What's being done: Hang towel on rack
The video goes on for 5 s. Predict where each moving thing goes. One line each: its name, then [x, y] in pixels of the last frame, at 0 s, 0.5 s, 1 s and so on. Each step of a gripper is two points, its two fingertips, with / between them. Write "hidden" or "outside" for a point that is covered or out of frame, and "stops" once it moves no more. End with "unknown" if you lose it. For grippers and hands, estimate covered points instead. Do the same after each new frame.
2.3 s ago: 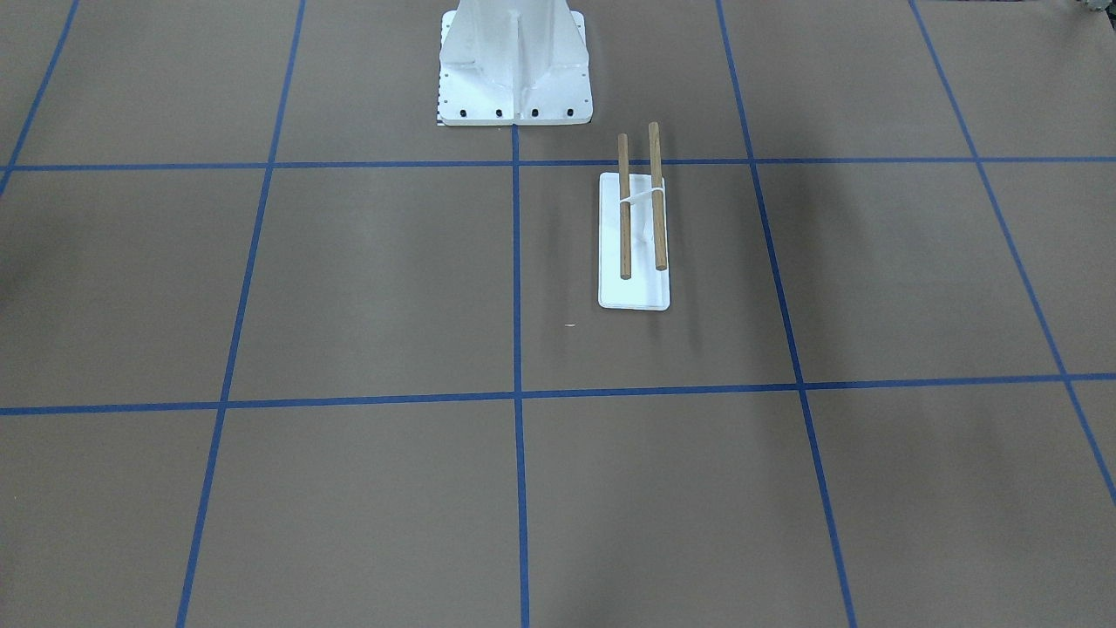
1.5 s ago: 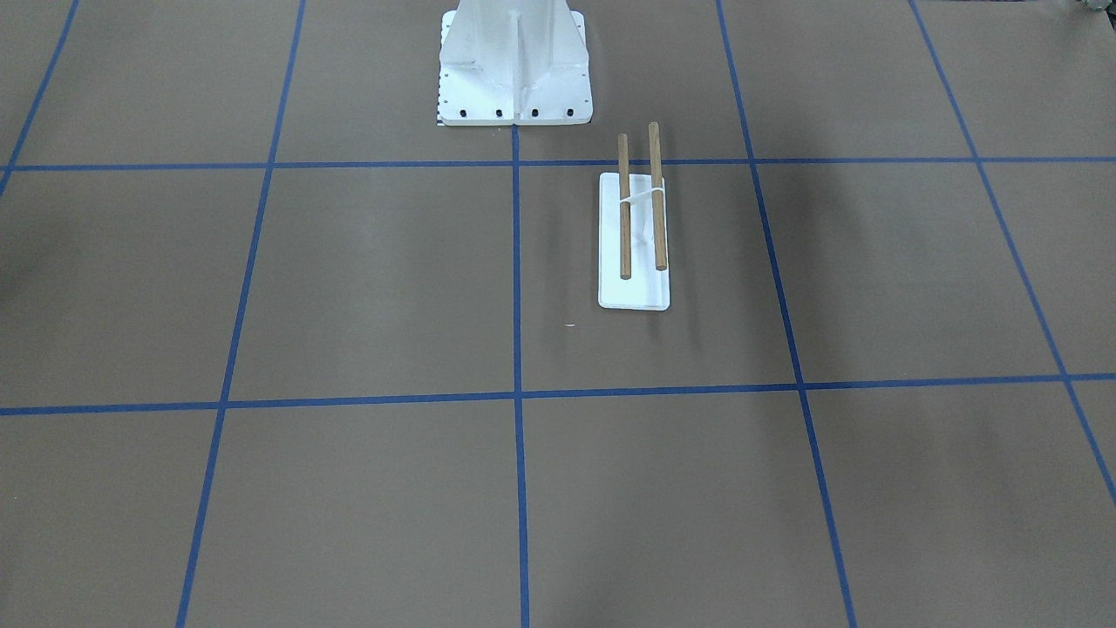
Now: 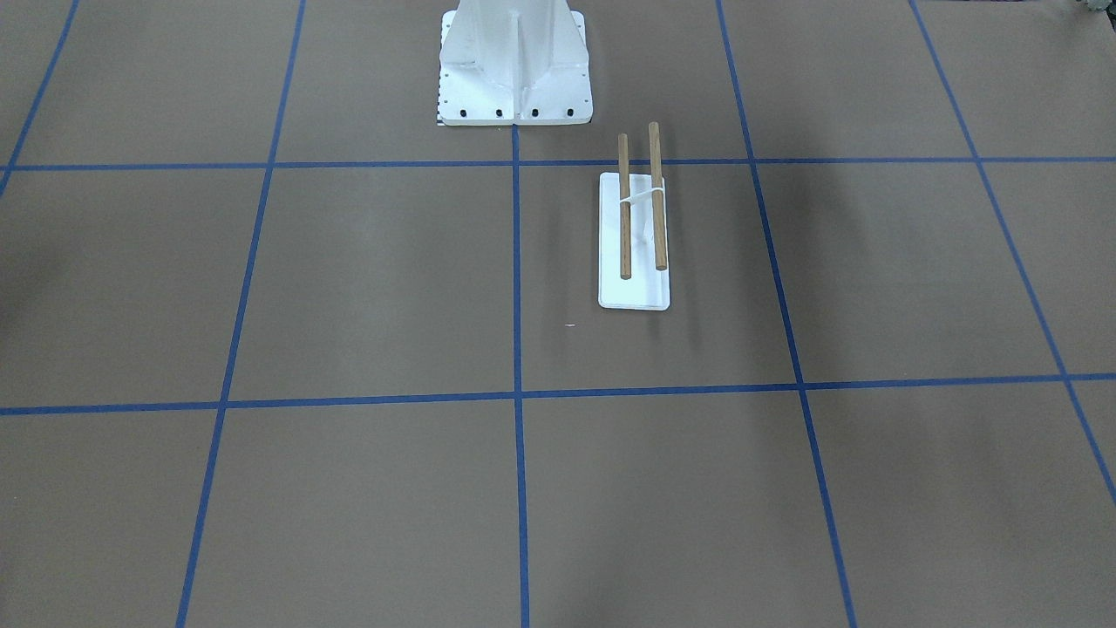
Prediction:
blue towel: hidden hidden [47, 475] [149, 441] [319, 373] [456, 298] [569, 234] [602, 207] [623, 188] [618, 185] [618, 178]
robot's left gripper: outside outside outside outside outside/[1081, 264] [960, 289]/[903, 271] [805, 262]/[751, 252] [709, 240]/[652, 228] [666, 226]/[607, 213] [640, 223]/[600, 215] [638, 224]/[601, 216]
robot's right gripper: outside outside outside [86, 375]/[84, 376] [344, 300]/[342, 300] [500, 222]/[498, 223] [582, 158]/[580, 159] [623, 124]/[622, 125] [643, 104]/[641, 105] stops

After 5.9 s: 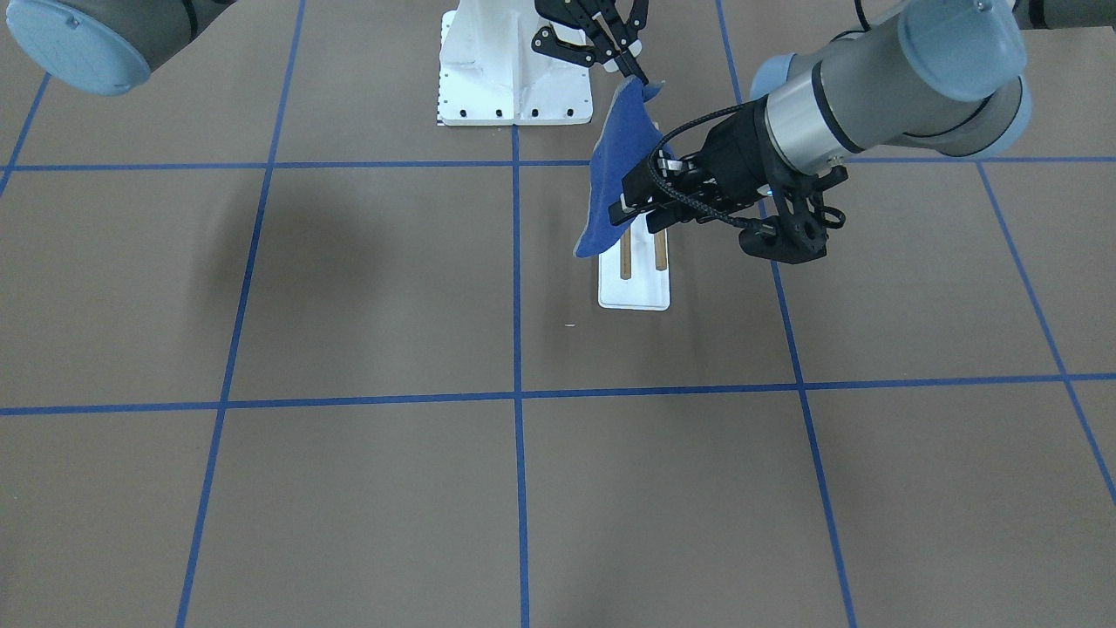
blue towel: [621, 166] [616, 168] [612, 169] [608, 163] [597, 154] [593, 157] [588, 160] [585, 158] [587, 155] [593, 152] [599, 149]
robot's left gripper: [639, 230]/[604, 222] [625, 228]/[610, 224] [614, 220]/[614, 220] [619, 220]/[615, 219] [650, 215]/[596, 200] [639, 200]/[582, 184] [620, 195]/[574, 183] [593, 188]/[591, 188] [592, 185]/[591, 185] [593, 177]/[592, 177] [604, 171]/[603, 171]
robot's right gripper: [643, 86]/[641, 87] [639, 89]/[638, 90] [636, 92]/[634, 93] [623, 81]/[622, 82] [609, 76]/[607, 77] [604, 90]/[602, 91] [605, 92]/[603, 93] [604, 95]/[603, 96] [605, 91]/[601, 94] [598, 61]/[548, 96] [533, 114]/[461, 144]

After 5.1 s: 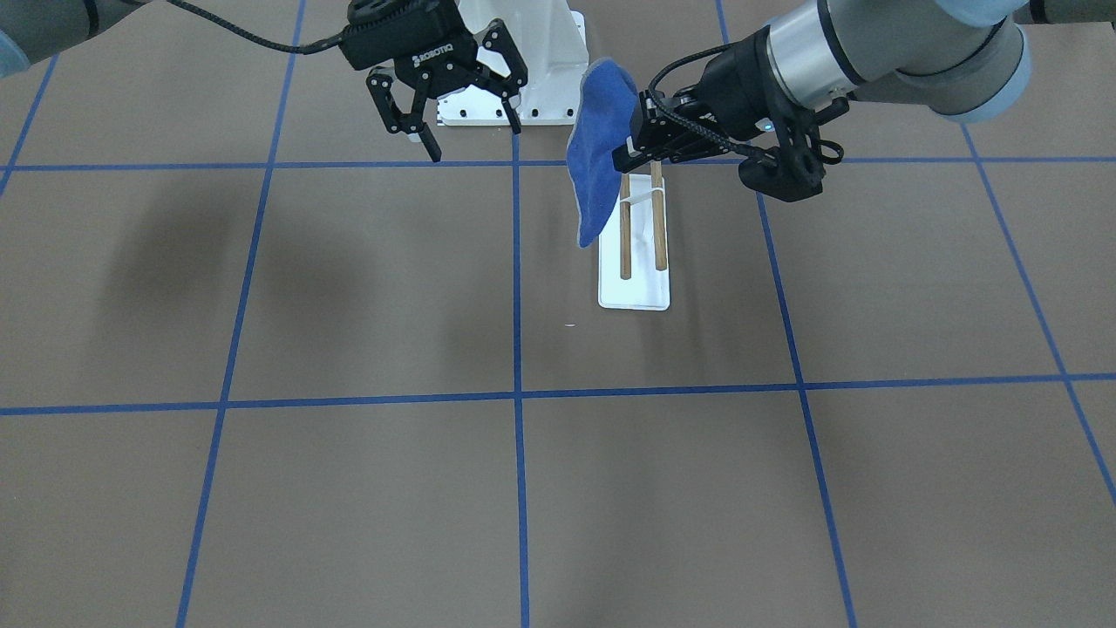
blue towel: [600, 148] [597, 142] [593, 136] [611, 165] [624, 191] [634, 212] [642, 229] [647, 238] stops
robot's left gripper: [608, 169]/[607, 168] [604, 153]/[603, 153] [585, 150]/[584, 150] [603, 177]/[602, 177] [627, 213]/[626, 212] [646, 238]/[645, 237] [657, 244]/[652, 242] [680, 254]/[636, 232] [727, 305]/[669, 280] [866, 360]/[795, 338] [1067, 353]/[984, 331]
robot's right gripper: [519, 130]/[446, 157] [431, 267]/[355, 278] [348, 341]/[268, 353] [277, 383]/[191, 401] [254, 396]/[167, 416] [253, 397]/[165, 417] [251, 398]/[163, 418] [242, 400]/[153, 419] [196, 415]/[103, 434] [26, 433]/outside outside

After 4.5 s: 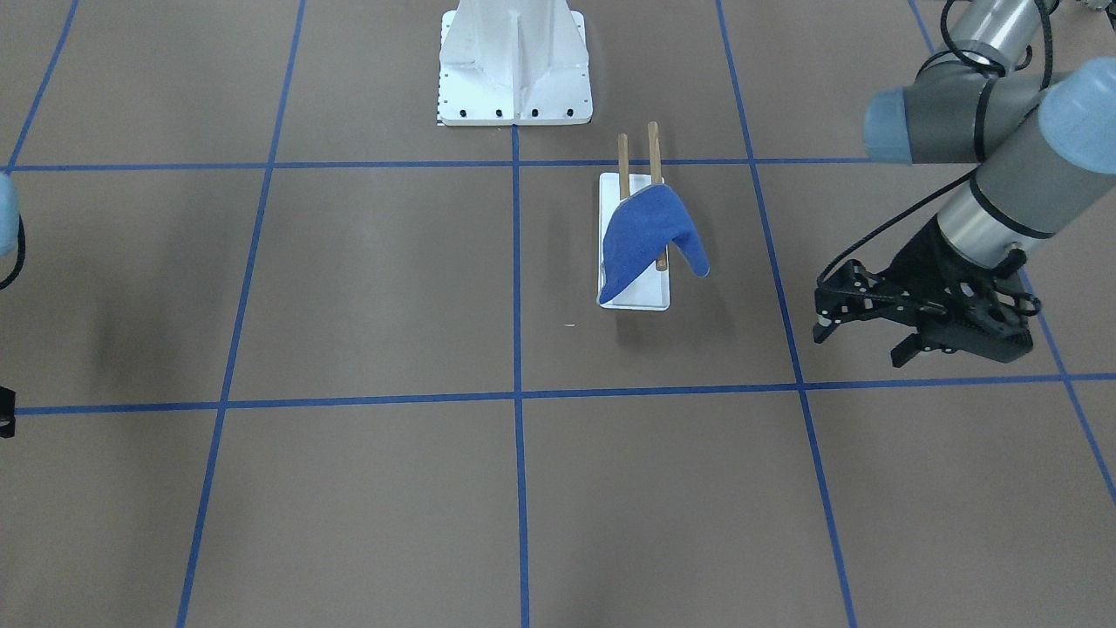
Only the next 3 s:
robot's left gripper: [877, 362]/[806, 340] [1079, 350]/[996, 328] outside outside outside stops
robot's right gripper: [15, 433]/outside outside outside outside outside outside outside

